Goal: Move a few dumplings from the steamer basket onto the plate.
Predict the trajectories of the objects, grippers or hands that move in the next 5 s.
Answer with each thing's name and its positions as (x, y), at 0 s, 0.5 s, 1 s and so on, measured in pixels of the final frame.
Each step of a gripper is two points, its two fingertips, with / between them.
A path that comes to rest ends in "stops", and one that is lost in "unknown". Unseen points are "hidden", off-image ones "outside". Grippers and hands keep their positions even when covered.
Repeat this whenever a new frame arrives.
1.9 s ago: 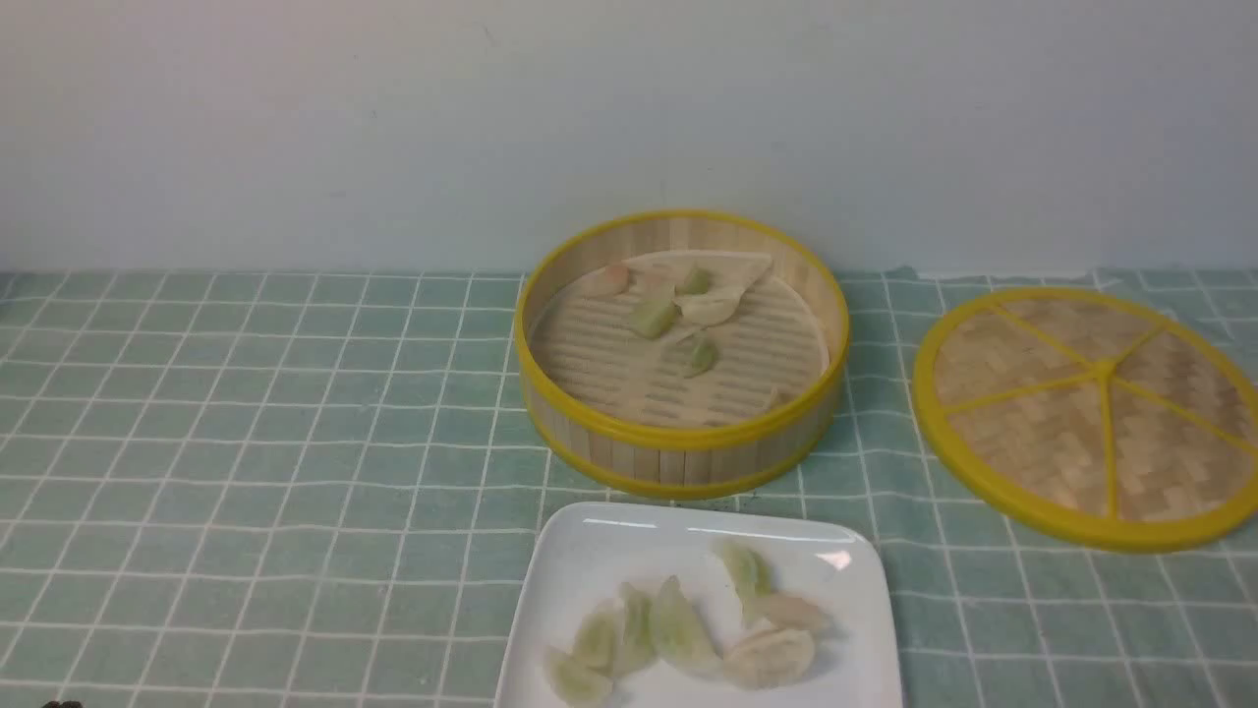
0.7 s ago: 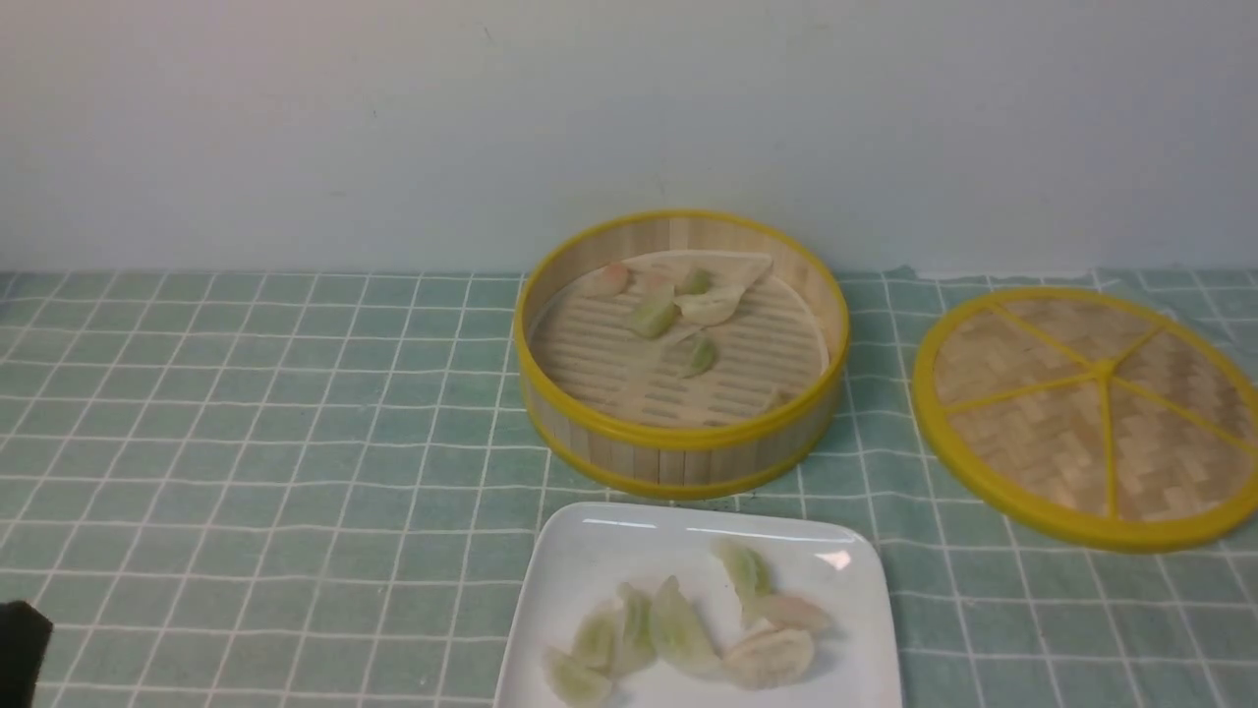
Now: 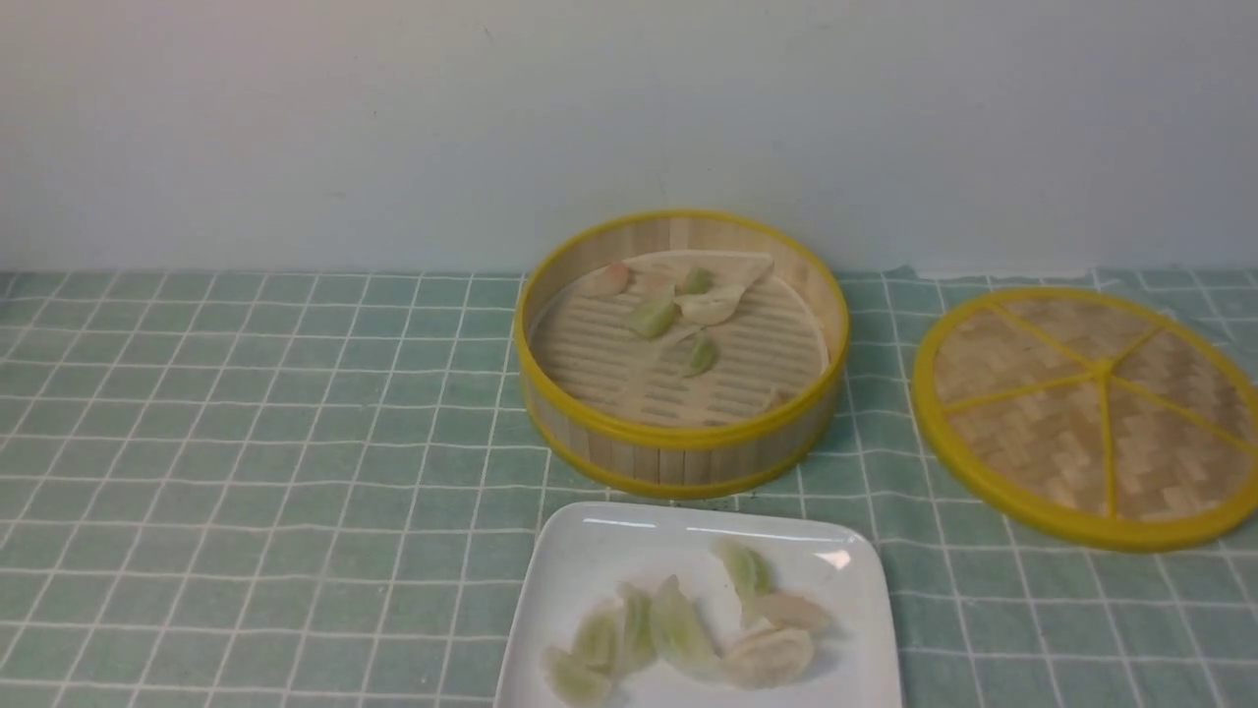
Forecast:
green dumpling: (653, 315) (653, 315) (653, 315) hidden hidden (584, 155) hidden hidden hidden hidden hidden
robot's left gripper: outside (381, 356)/(381, 356) (590, 268)/(592, 269) (621, 304)/(671, 325) (663, 315)/(688, 330) (590, 177)/(622, 194) (503, 545)/(539, 565) (628, 676)/outside (513, 485)/(526, 493) (171, 465)/(171, 465) (148, 481)/(148, 481)
robot's right gripper: outside outside outside (1243, 508)/(1243, 508) (1244, 519)/(1244, 519) (1246, 525)/(1246, 525) (1246, 526)/(1246, 526) (1235, 524)/(1235, 524) (1081, 374)/(1081, 374) (734, 312)/(766, 299) (660, 347)/(718, 332)

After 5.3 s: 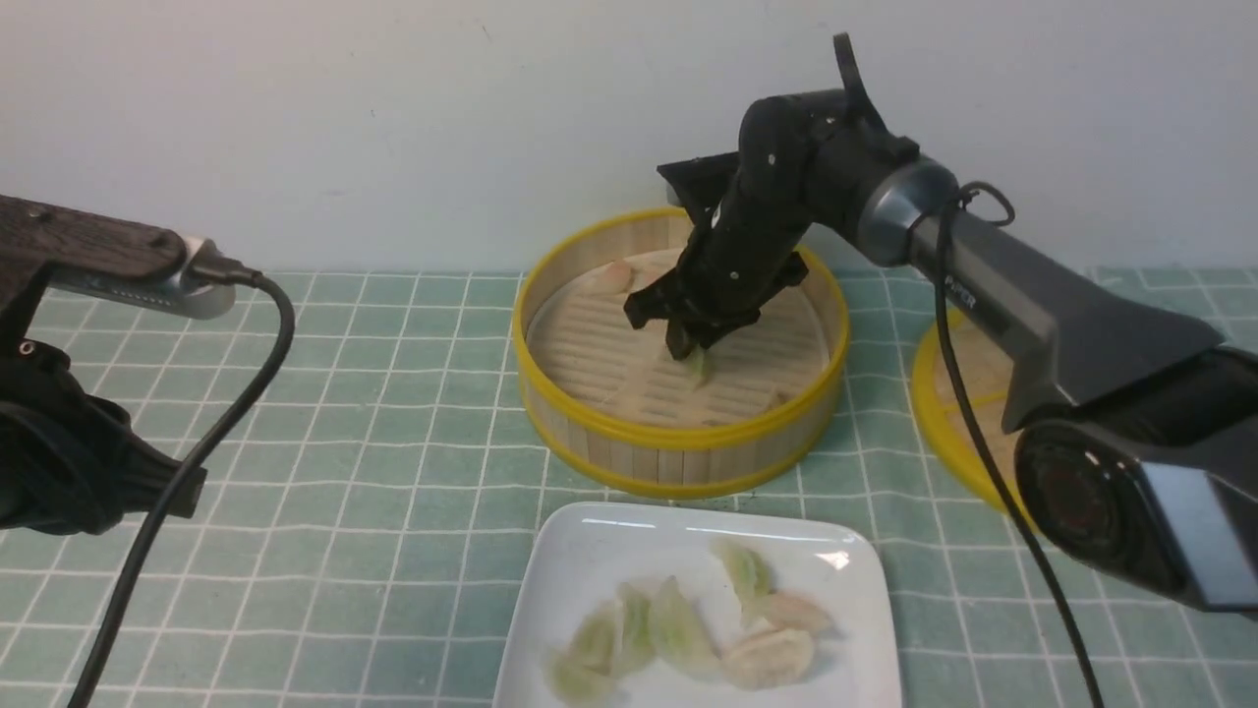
green dumpling: (696, 360) (763, 364) (765, 542) (767, 684) (767, 684) (767, 684) hidden hidden hidden hidden (767, 684)
pale cream dumpling: hidden (714, 305) hidden hidden hidden hidden hidden hidden hidden hidden (704, 702)
robot's left gripper: (143, 478)/(143, 478) (137, 474)/(137, 474) (137, 474)/(137, 474) (134, 484)/(134, 484) (116, 537)/(116, 537) (92, 568)/(92, 568) (90, 571)/(90, 571) (94, 576)/(94, 576) (116, 570)/(116, 570) (152, 557)/(152, 557) (293, 497)/(293, 497)
robot's right gripper: (675, 347)/(686, 344) (739, 351)/(753, 347) (722, 618)/(738, 607) (662, 440)/(723, 395) (669, 302)/(719, 265) (679, 322)/(713, 295) (714, 268)/(736, 254) (782, 436)/(810, 425) outside/(756, 694) (765, 594)/(803, 561) outside

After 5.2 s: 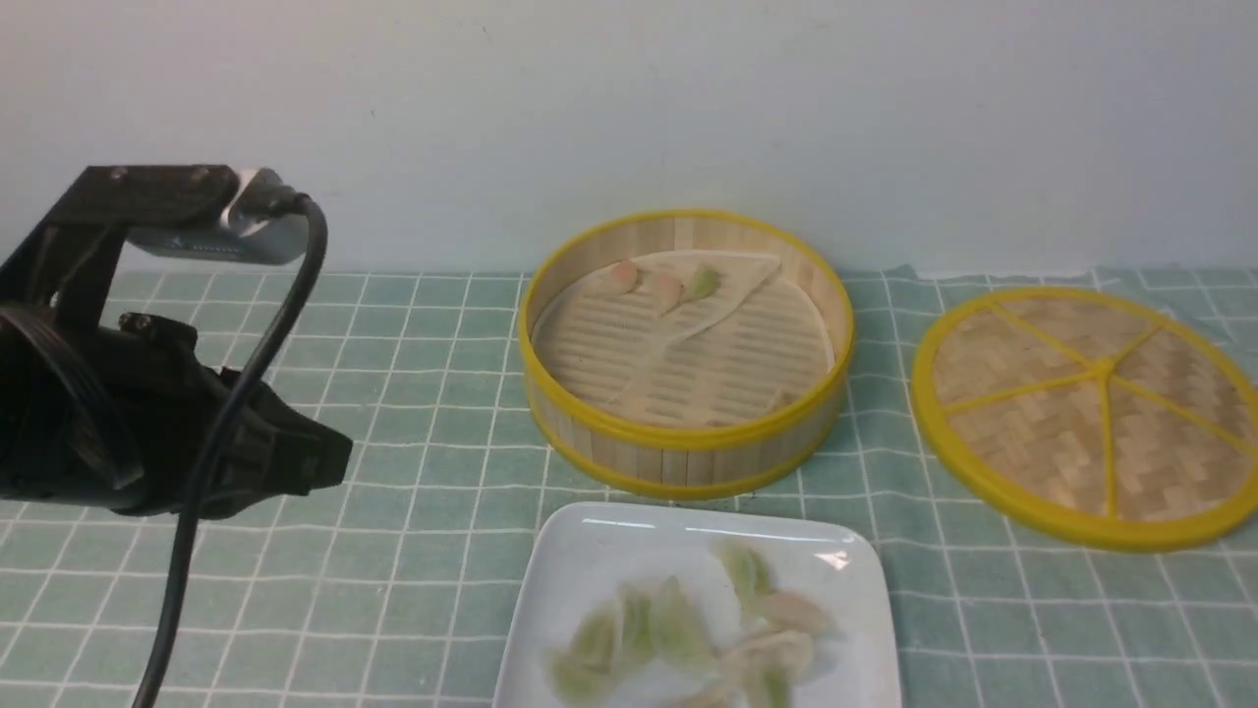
robot's left gripper: (337, 459)/(337, 459) (332, 423)/(332, 423) (1, 523)/(1, 523) outside outside outside stops

